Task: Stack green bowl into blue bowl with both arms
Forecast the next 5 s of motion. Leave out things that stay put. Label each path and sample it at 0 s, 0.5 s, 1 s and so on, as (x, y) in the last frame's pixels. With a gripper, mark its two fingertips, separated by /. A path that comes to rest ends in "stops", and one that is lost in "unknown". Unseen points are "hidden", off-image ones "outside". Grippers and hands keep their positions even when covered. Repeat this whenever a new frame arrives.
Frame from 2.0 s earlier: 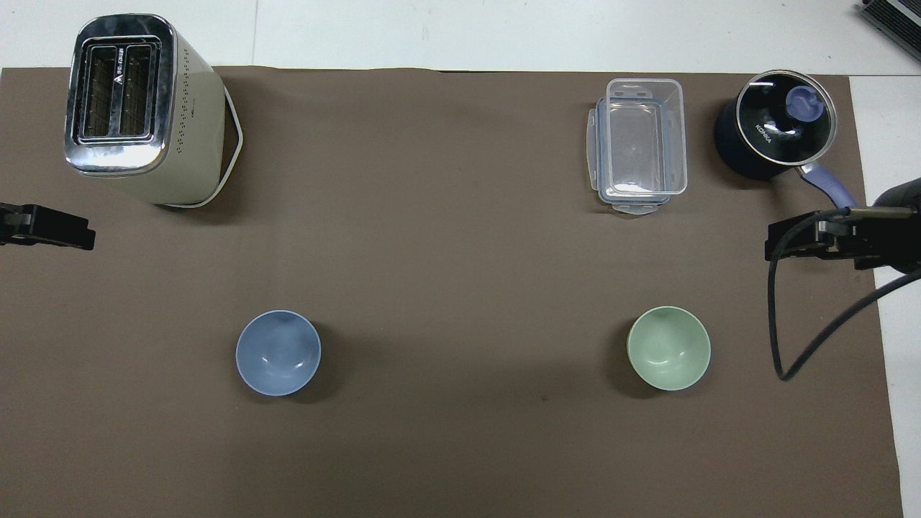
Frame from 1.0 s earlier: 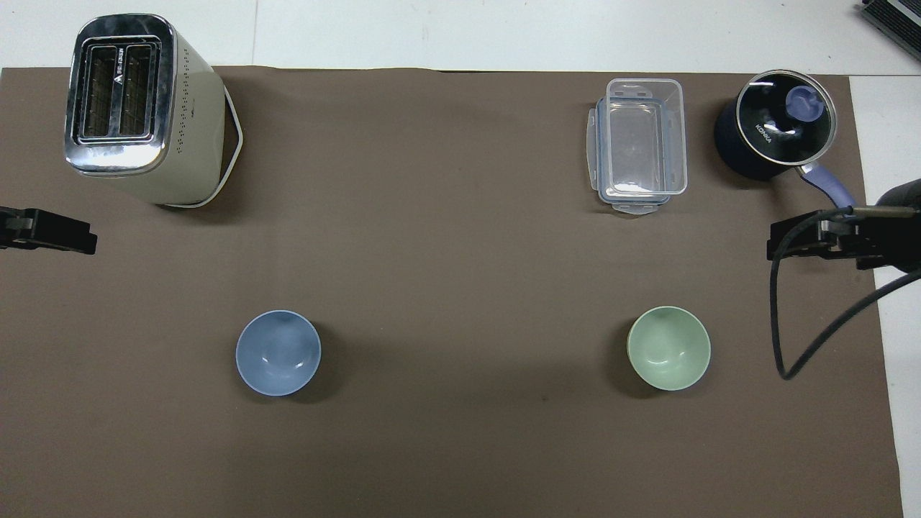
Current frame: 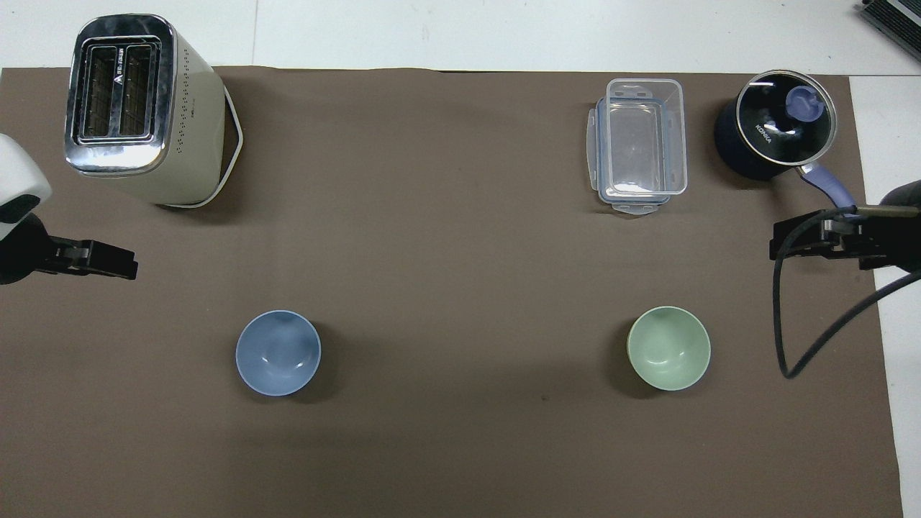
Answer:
blue bowl: (278, 353) (278, 353) (278, 353) (278, 353) (278, 353) (278, 348) (267, 334) (272, 327) (362, 333) (435, 354) (460, 373)
robot's left gripper: (125, 267)/(52, 264) (170, 285)/(107, 283) (209, 306)/(155, 300) (254, 328)/(205, 320) (266, 339)/(226, 332) (249, 336)/(247, 336) (237, 327)/(235, 327) (255, 321)/(253, 321) (329, 327)/(326, 327) (410, 354)/(408, 354) (430, 363)/(414, 363)

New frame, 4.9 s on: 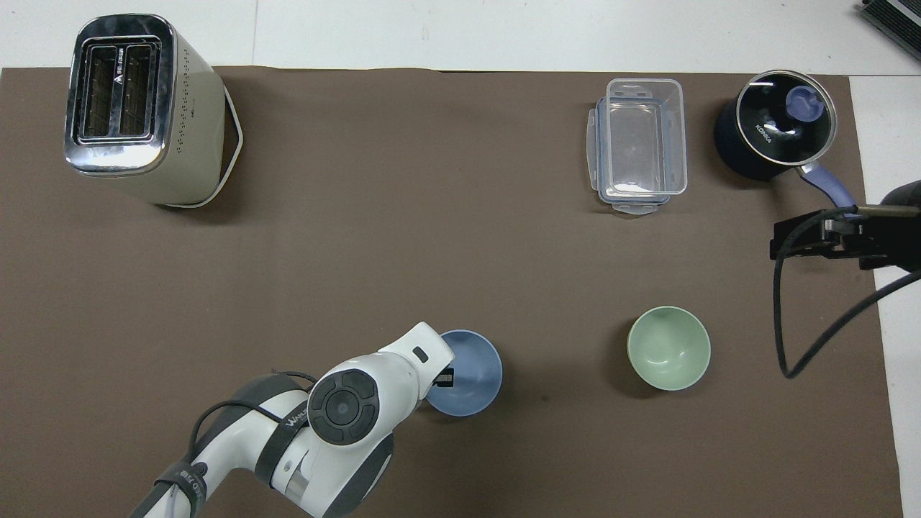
robot's left gripper: (426, 365)/(421, 365) (423, 331)/(376, 335) (352, 272)/(297, 278) (230, 229)/(168, 232) (130, 215)/(59, 215) (72, 215)/outside (75, 229)/outside (75, 252)/outside stops
robot's right gripper: (862, 259)/(777, 250) (862, 259)/(777, 250) (867, 259)/(781, 249) (869, 259)/(784, 249) (869, 259)/(784, 249) (869, 257)/(785, 247) (842, 288)/(770, 281) (763, 314)/(708, 309) (748, 331)/(698, 331) (739, 345)/(692, 347) (721, 349)/(697, 351)

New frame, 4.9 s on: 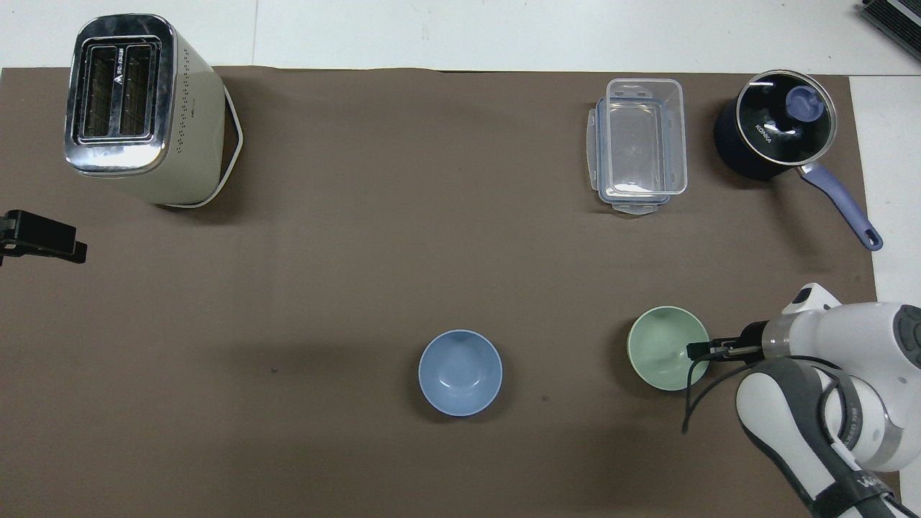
green bowl: (669, 348) (672, 354) (623, 354) (534, 364) (473, 373) (465, 370) stops
robot's right gripper: (724, 348)/(695, 351) (706, 347)/(704, 347) (666, 345)/(664, 346) (571, 360)/(568, 360) (509, 373)/(506, 373) (510, 367)/(508, 367) (505, 368)/(502, 368) (504, 368)/(502, 368) (512, 368)/(493, 369) (509, 363)/(484, 362) (614, 334)/(559, 328)

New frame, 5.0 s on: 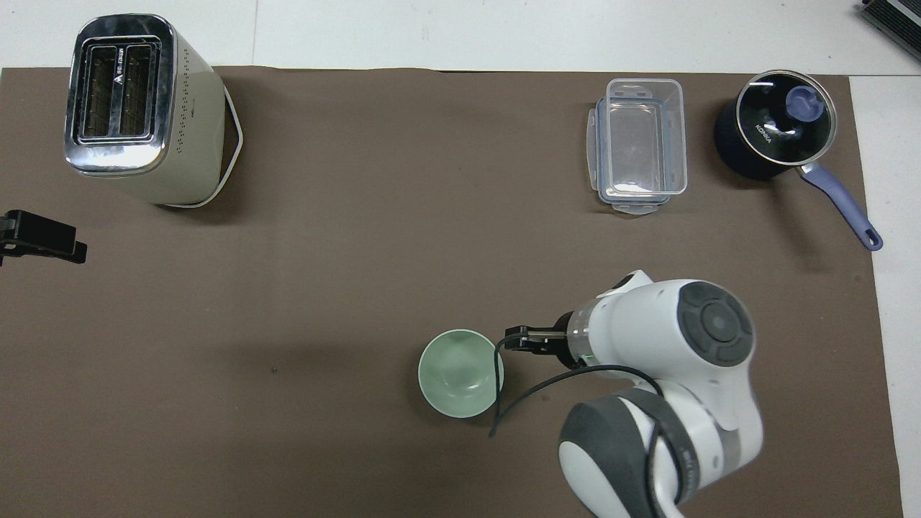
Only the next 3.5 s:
robot's right gripper: (614, 334)/(559, 328) (761, 280)/(692, 271) (877, 231)/(793, 217) (889, 228)/(802, 214) (884, 236)/(797, 222) stops

